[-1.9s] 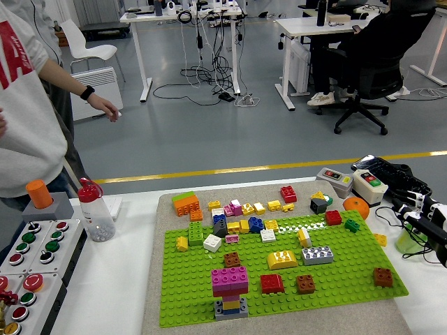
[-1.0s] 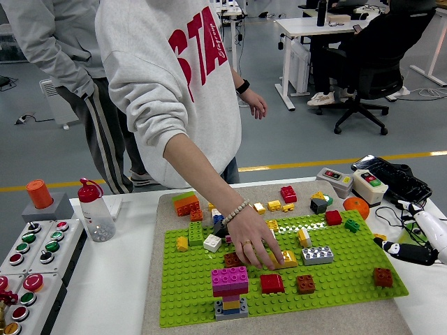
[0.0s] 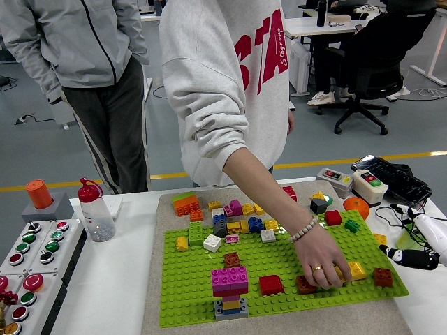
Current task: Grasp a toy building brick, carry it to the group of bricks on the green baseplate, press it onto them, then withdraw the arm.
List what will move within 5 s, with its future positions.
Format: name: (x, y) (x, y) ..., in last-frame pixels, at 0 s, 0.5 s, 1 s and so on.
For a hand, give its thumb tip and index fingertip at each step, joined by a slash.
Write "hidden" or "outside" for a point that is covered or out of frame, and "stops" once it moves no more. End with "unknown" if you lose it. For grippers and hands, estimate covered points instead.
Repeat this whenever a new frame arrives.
yellow curved toy brick: (350, 272) (349, 272) (349, 272) (349, 272) (349, 272) (349, 272) (349, 272) (349, 272) (346, 268) (321, 239) (296, 220)
black and white robot hand: (380, 246)/(391, 206) (370, 261)/(379, 218) (366, 267)/(370, 227) (353, 276)/(350, 240) (349, 283)/(343, 252) (348, 284)/(343, 256) (353, 281)/(348, 259) (353, 281)/(349, 262) (350, 276)/(345, 258) (325, 248)/(321, 229) (300, 231)/(295, 211)
human hand with bead bracelet on the left: (342, 261)/(349, 281) (337, 223)/(336, 246) (246, 151)/(247, 159) (192, 161)/(192, 166) (184, 136)/(183, 140) outside outside outside outside outside outside
human hand with black watch on the right: (287, 130)/(288, 134) outside (325, 163)/(330, 167) (306, 169)/(309, 174) outside outside outside outside outside outside outside

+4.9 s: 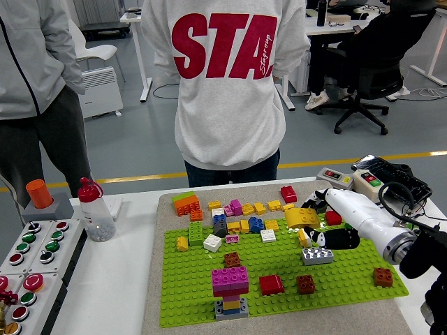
yellow curved toy brick: (302, 218) (271, 230) (252, 244) (238, 256) (233, 264) (232, 269) (228, 272) stops
black and white robot hand: (306, 228)/(302, 209) (274, 240)/(270, 219) (257, 254)/(251, 233) (244, 266)/(238, 246) (238, 273)/(232, 253) (237, 279)/(231, 258) (233, 282)/(227, 261) (230, 283)/(223, 262) stops

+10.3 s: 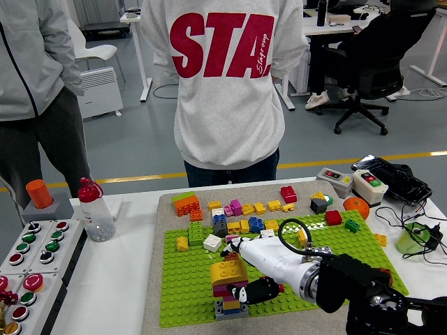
black and white robot hand: (228, 286)/(221, 255) (229, 289)/(220, 246) (224, 290)/(217, 237) (220, 262)/(214, 217) (216, 234)/(209, 205) (202, 260)/(193, 259) (195, 286)/(187, 285) (193, 292)/(185, 293) (204, 283)/(197, 283) (210, 282)/(203, 282) (213, 284)/(207, 284)

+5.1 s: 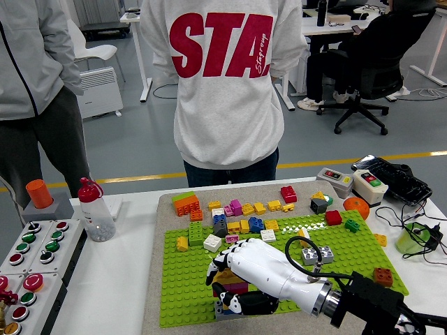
black and white robot hand: (214, 284)/(207, 284) (215, 284)/(209, 284) (216, 282)/(210, 283) (217, 281)/(211, 282) (219, 282)/(213, 283) (219, 284)/(213, 285) (219, 279)/(213, 280) (224, 256)/(217, 257) (251, 205)/(238, 199) (333, 166)/(321, 165) (411, 155)/(399, 155)
human hand with black watch on the right: outside outside outside outside outside outside outside outside (181, 111)/(186, 114) (119, 89)/(125, 91) (88, 67)/(95, 67)

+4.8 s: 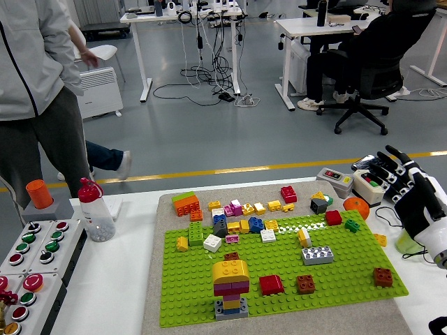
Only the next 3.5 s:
orange cylinder: (40, 195) (40, 195) (40, 195) (40, 195) (40, 195) (40, 195) (40, 195) (35, 181)
black and white robot hand: (388, 147)/(378, 154) (446, 166)/(431, 158) (446, 170)/(429, 161) (446, 178)/(427, 167) (446, 181)/(423, 172) (446, 181)/(420, 172) (446, 181)/(422, 171) (446, 177)/(422, 167)
human hand with grey jacket sleeve on the left: outside outside outside outside outside outside (31, 147)/(15, 162) (42, 167)/(36, 179)
human hand with grey jacket sleeve on the right: outside outside outside outside outside (83, 79)/(89, 86) (93, 100)/(97, 103) (97, 94)/(105, 98)

